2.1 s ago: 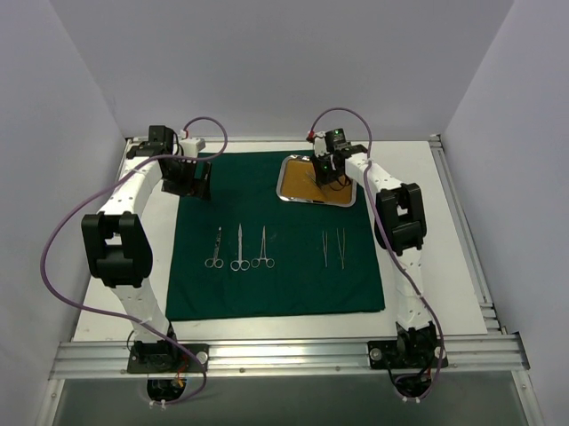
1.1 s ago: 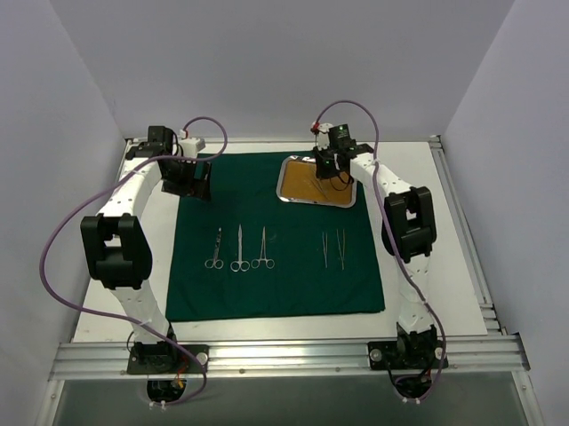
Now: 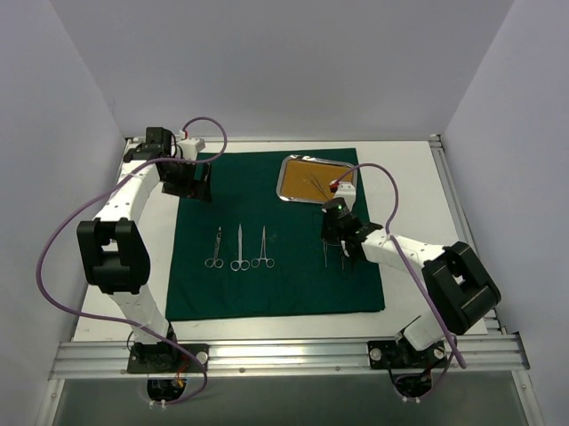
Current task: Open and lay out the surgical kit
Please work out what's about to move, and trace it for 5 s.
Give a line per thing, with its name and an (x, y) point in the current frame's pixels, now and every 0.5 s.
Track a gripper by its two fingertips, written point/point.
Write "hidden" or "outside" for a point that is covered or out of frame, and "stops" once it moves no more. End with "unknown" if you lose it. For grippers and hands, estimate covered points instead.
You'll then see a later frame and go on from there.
right gripper: (324, 237)/(327, 237) (323, 238)/(327, 238) (322, 239)/(326, 239) (322, 239)/(327, 239) (322, 239)/(327, 239) (322, 238)/(328, 238) (322, 237)/(329, 237) (324, 212)/(331, 213) (322, 174)/(329, 175) (314, 181)/(321, 180) (315, 181)/(322, 180)

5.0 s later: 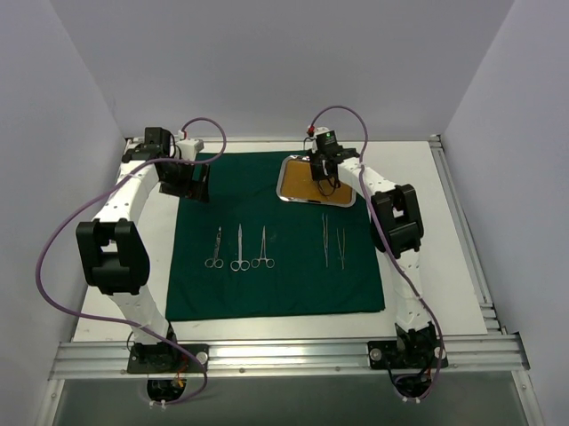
thin steel tweezers: (317, 185) (317, 185) (319, 185) (320, 185) (322, 188) (334, 201) (346, 214) (344, 226) (341, 230) stops
right gripper: (315, 181)/(322, 180) (316, 183)/(322, 182) (318, 184)/(322, 183) (318, 183)/(322, 182) (320, 187)/(324, 186) (332, 201)/(335, 200) (343, 214)/(347, 214) (341, 227)/(345, 227) (339, 232)/(342, 232) stops

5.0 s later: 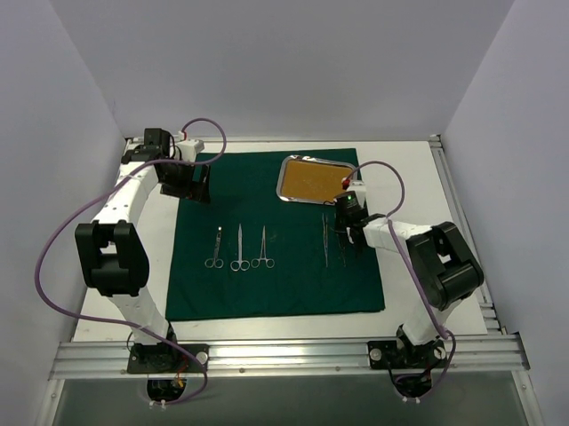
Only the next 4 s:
left gripper: (164, 193)/(205, 201) (164, 193)/(205, 201) (164, 193)/(204, 201) (164, 193)/(204, 201) (163, 193)/(204, 201) (163, 193)/(204, 201) (163, 193)/(204, 201) (158, 193)/(201, 201) (141, 204)/(178, 211)
right gripper: (337, 232)/(341, 232) (336, 232)/(342, 232) (339, 221)/(345, 222) (341, 211)/(347, 212) (343, 205)/(349, 205) (342, 206)/(349, 207) (343, 203)/(349, 204) (358, 196)/(366, 197) (388, 189)/(434, 198)

